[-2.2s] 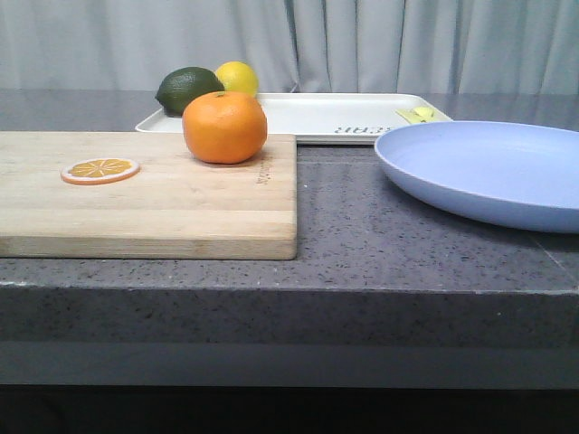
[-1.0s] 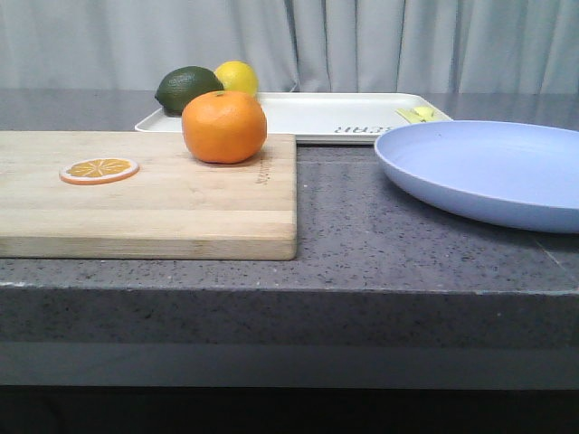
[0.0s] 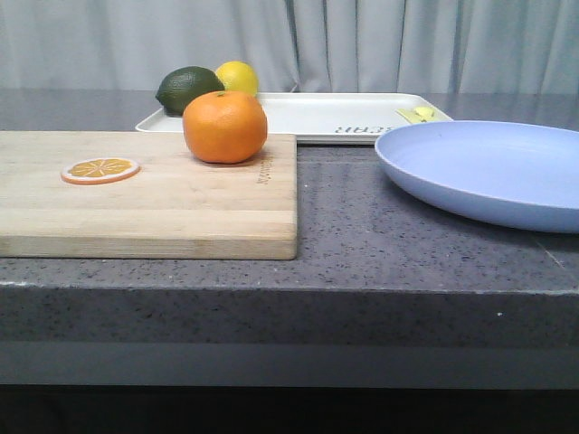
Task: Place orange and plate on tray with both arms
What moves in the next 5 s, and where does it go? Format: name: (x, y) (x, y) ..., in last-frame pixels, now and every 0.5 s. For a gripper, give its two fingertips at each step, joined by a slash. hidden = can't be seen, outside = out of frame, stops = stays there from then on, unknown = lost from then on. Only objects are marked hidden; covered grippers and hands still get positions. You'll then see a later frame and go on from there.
whole orange: (224, 128) (224, 128) (224, 128) (224, 128) (224, 128) (233, 119) (328, 79) (461, 84) (505, 133) (513, 147) (513, 147)
left gripper: outside outside outside outside (188, 106)/(271, 121) (195, 127)/(282, 149) (289, 89)/(383, 109) (419, 95)/(521, 115) (460, 130)/(564, 154) (466, 121)/(573, 141) outside

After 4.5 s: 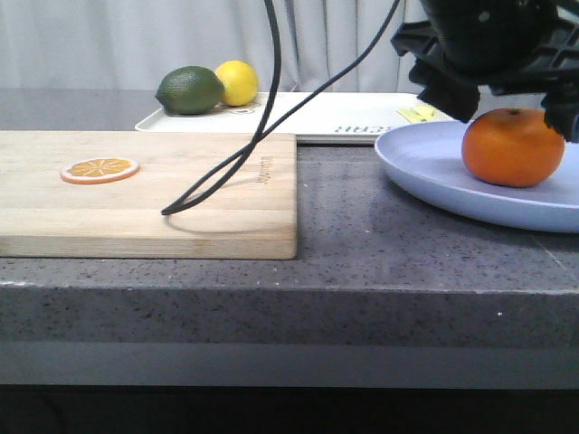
whole orange: (513, 147) (513, 147) (513, 147) (513, 147) (513, 147) (513, 147) (513, 147) (513, 147) (511, 146) (512, 144) (462, 109)
light blue plate: (519, 175) (519, 175) (519, 175) (519, 175) (519, 175) (519, 175) (519, 175) (519, 175) (517, 174) (518, 172) (467, 134)

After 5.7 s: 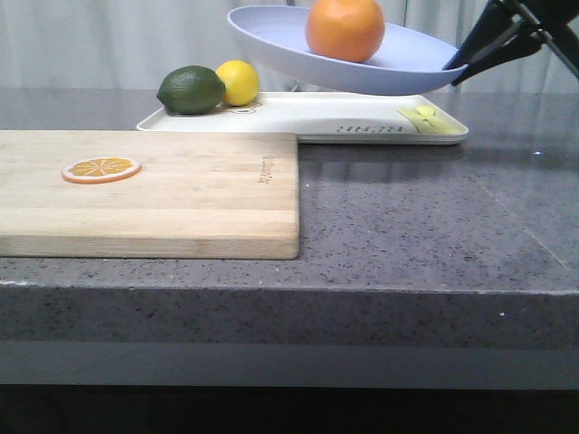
whole orange: (345, 29) (331, 54) (318, 79) (310, 93) stops
light blue plate: (347, 51) (334, 73) (321, 95) (313, 108) stops
right gripper: (444, 70)/(452, 85) (422, 84)/(430, 99) (399, 99)/(408, 114) (383, 99)/(398, 114) (379, 87)/(402, 103) outside outside outside outside outside outside

